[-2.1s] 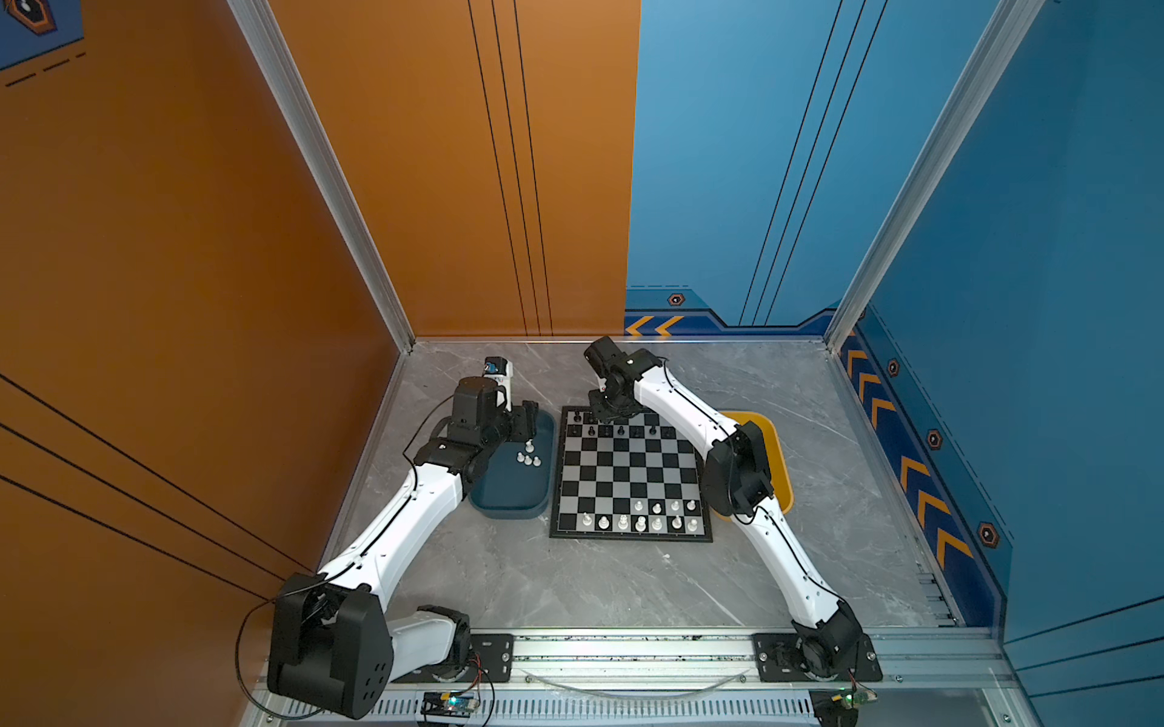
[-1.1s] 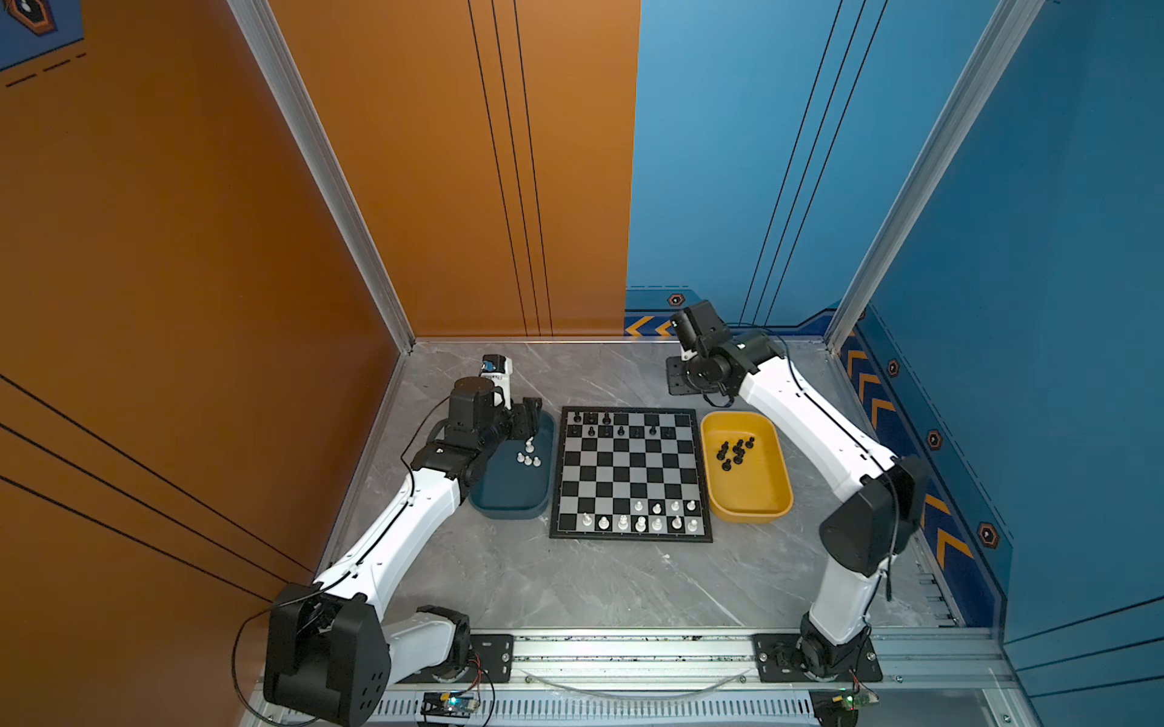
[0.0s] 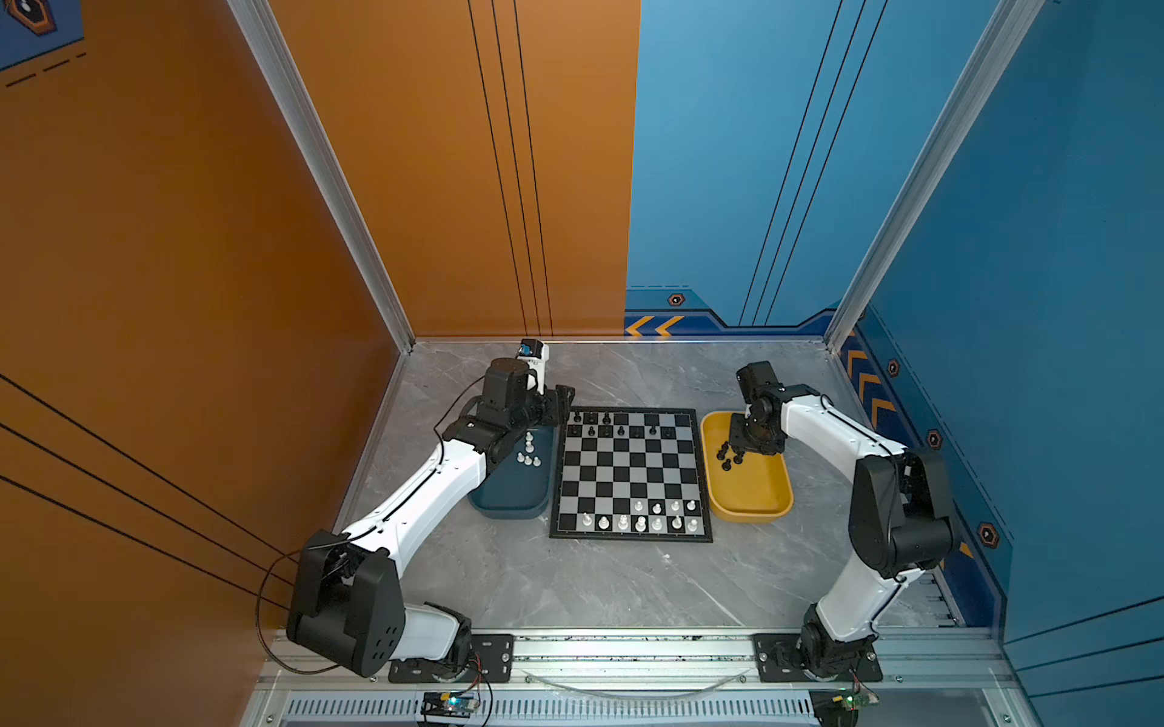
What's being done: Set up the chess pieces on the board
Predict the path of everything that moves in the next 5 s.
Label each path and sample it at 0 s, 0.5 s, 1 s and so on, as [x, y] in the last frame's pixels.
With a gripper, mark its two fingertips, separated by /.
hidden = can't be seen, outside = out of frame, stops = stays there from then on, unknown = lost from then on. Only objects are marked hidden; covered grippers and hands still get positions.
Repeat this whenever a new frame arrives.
black chess piece: [738, 443] [738, 443] [738, 443] [738, 443] [733, 429] hidden [622, 414] stops
robot's left gripper: [547, 389]/[574, 392] [548, 391]/[575, 393] [548, 392]/[576, 395] [548, 392]/[575, 395] [548, 392]/[575, 395] [539, 397]/[567, 400] [524, 398]/[553, 400] stops
robot's right gripper: [738, 444]/[755, 447] [735, 439]/[750, 442] [736, 441]/[743, 442] [738, 439]/[741, 439] [733, 422]/[737, 422] [672, 396]/[676, 395] [627, 403]/[631, 402] [622, 411]/[626, 410] [622, 411]/[625, 411] [616, 412]/[628, 411] [619, 406]/[637, 404]

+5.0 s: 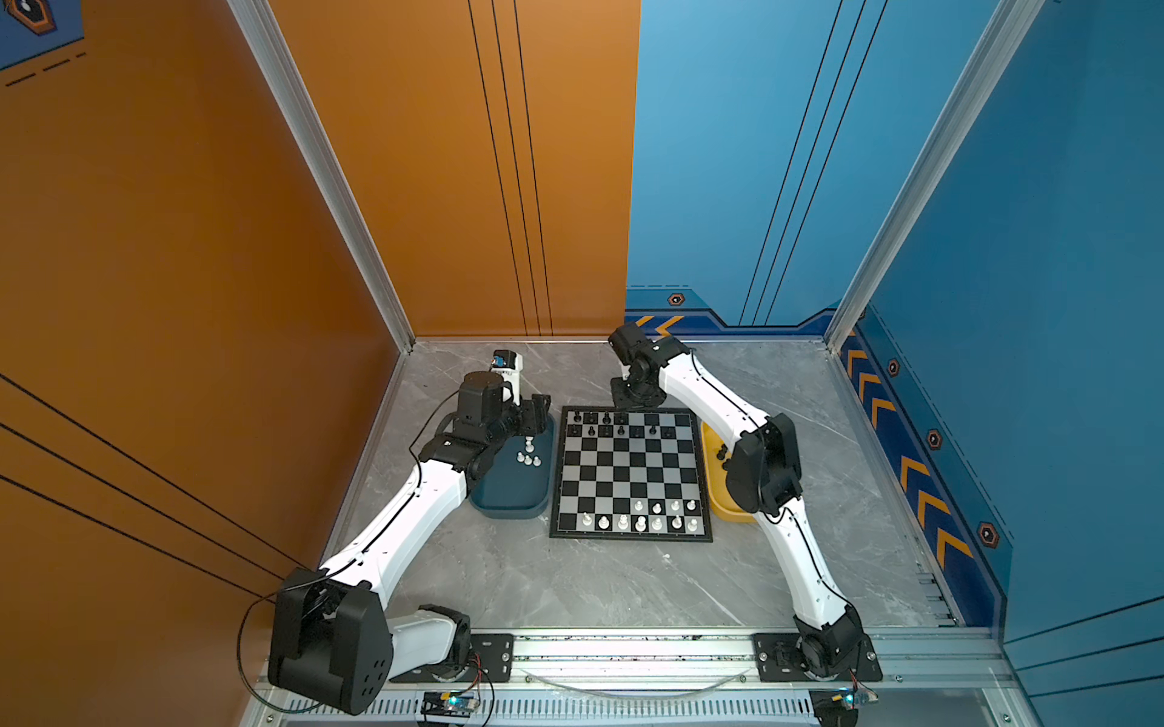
tall black chess piece: hidden [738, 456] [738, 456] [738, 456] [738, 456] [738, 456] [726, 431] hidden hidden [638, 413] [639, 414]
robot's left gripper: [520, 398]/[549, 400] [524, 399]/[552, 400] [545, 399]/[572, 402] [547, 393]/[574, 395] [548, 394]/[575, 397] [547, 394]/[575, 397] [546, 393]/[574, 397] [535, 401]/[562, 403] [524, 403]/[552, 404] stops
robot's right gripper: [619, 406]/[637, 404] [709, 400]/[727, 401] [735, 443]/[753, 446] [734, 448]/[750, 451] [736, 452]/[747, 454] [738, 454]/[742, 454] [726, 425]/[730, 425] [667, 396]/[671, 396] [638, 406]/[642, 406] stops

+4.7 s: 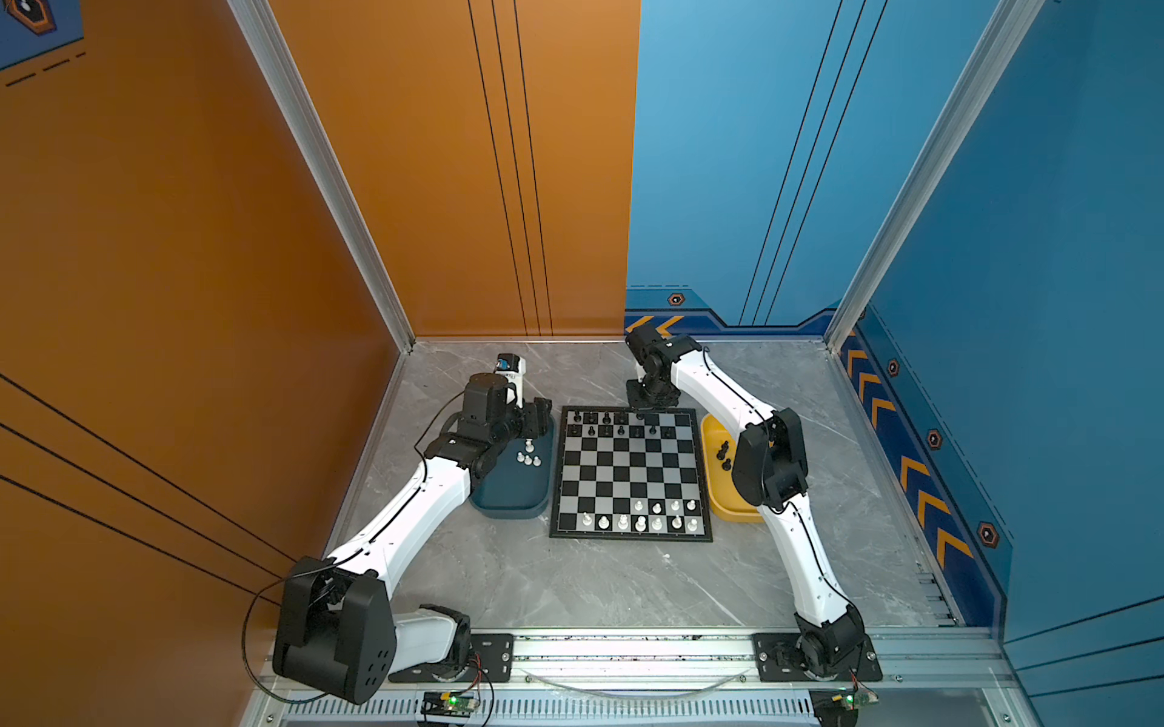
robot's left gripper: [522, 403]/[550, 404] [521, 403]/[550, 404] [521, 404]/[549, 405] [521, 404]/[549, 405] [515, 406]/[544, 407] [507, 413]/[534, 412] [515, 441]/[536, 440] [520, 447]/[536, 447] stops
robot's right gripper: [640, 411]/[644, 411] [639, 413]/[642, 413] [637, 413]/[640, 413] [630, 412]/[642, 411] [633, 397]/[650, 397] [679, 390]/[698, 390] [695, 408]/[713, 410] stops

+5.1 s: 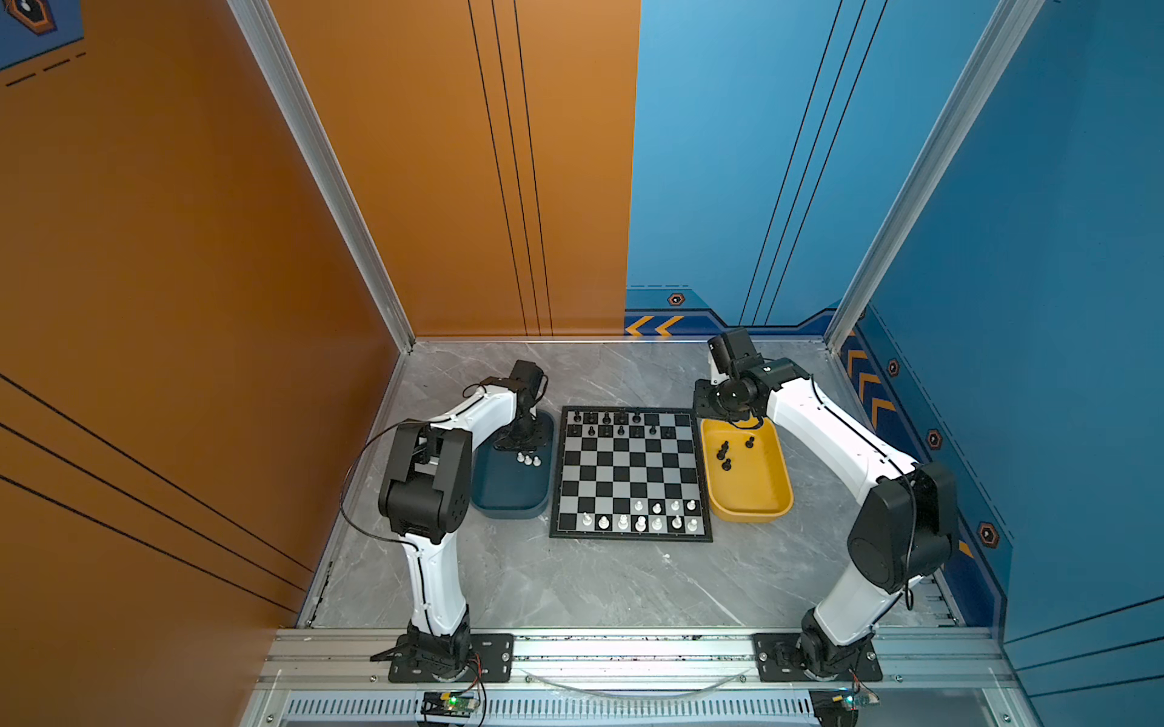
white rook: [529, 447] hidden hidden hidden hidden hidden hidden hidden hidden [567, 520] [567, 520]
robot's left gripper: [528, 448]/[533, 448] [528, 441]/[532, 440] [539, 434]/[543, 434] [555, 465]/[559, 466] [561, 495]/[566, 496] [564, 506]/[569, 508] [564, 516]/[569, 518] [566, 519]/[571, 521] [563, 519]/[576, 524] [547, 476]/[565, 480] [514, 446]/[530, 446]
robot's right gripper: [694, 407]/[711, 409] [693, 407]/[709, 409] [686, 414]/[701, 416] [677, 424]/[692, 425] [673, 431]/[688, 432] [673, 431]/[687, 432] [672, 431]/[686, 431] [672, 431]/[686, 431] [671, 431]/[685, 432] [672, 431]/[686, 432] [685, 426]/[699, 428]

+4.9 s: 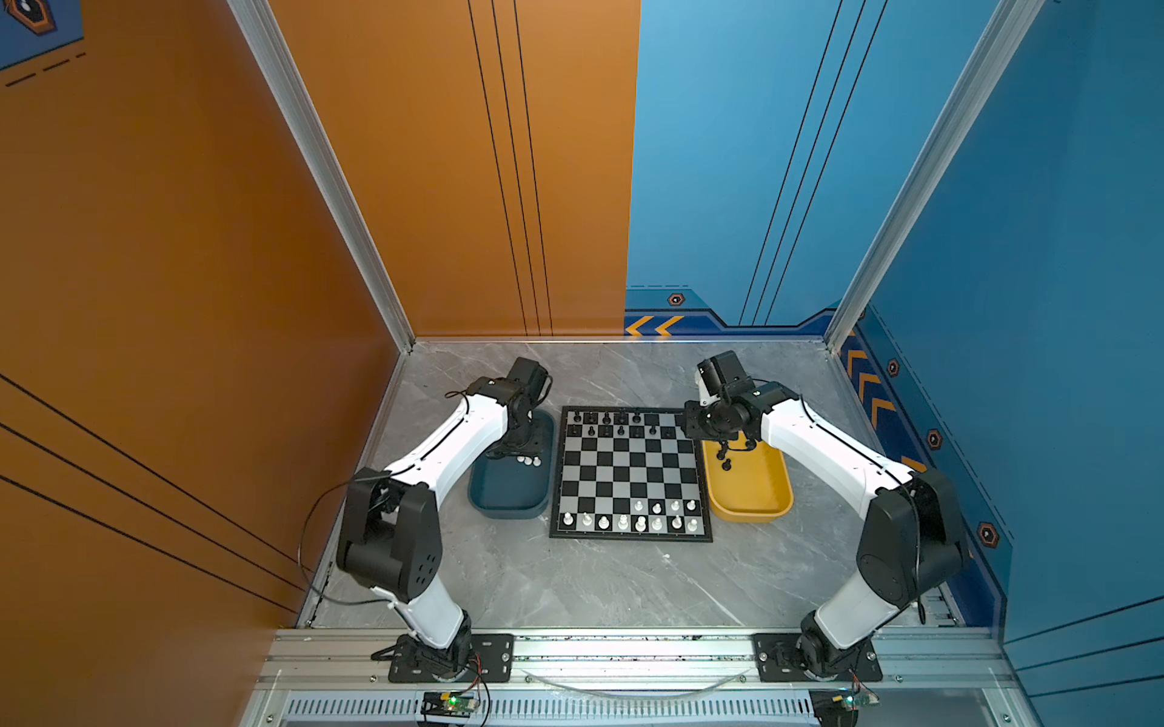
white pawn: hidden [529, 436] [529, 436] [529, 436] hidden hidden hidden hidden hidden [620, 502] [622, 504]
robot's left gripper: [513, 450]/[530, 450] [525, 431]/[539, 432] [524, 434]/[534, 434] [525, 436]/[532, 436] [528, 435]/[530, 435] [534, 429]/[537, 429] [580, 443]/[583, 444] [612, 480]/[614, 481] [618, 494]/[621, 495] [617, 502]/[620, 503] [620, 506]/[623, 507]

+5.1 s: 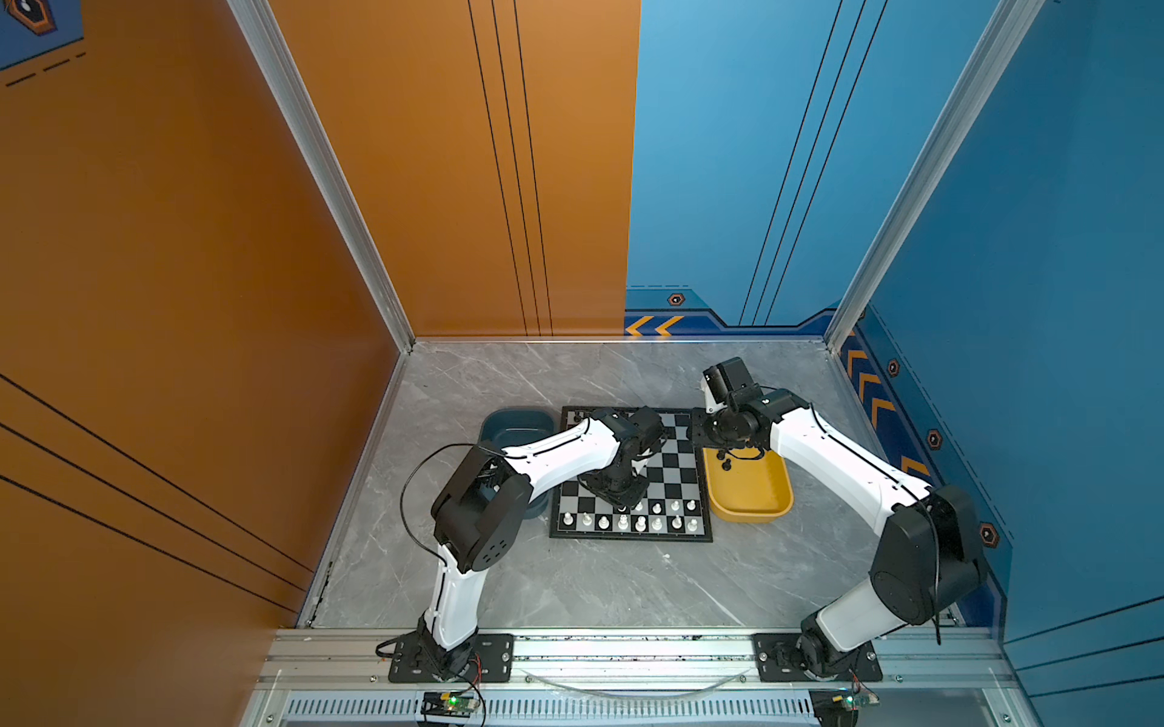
robot's left gripper: [620, 506]/[623, 508] [619, 506]/[624, 508] [615, 505]/[626, 511] [600, 462]/[614, 468] [513, 445]/[526, 444] [510, 445]/[522, 444] [512, 451]/[520, 449] stops

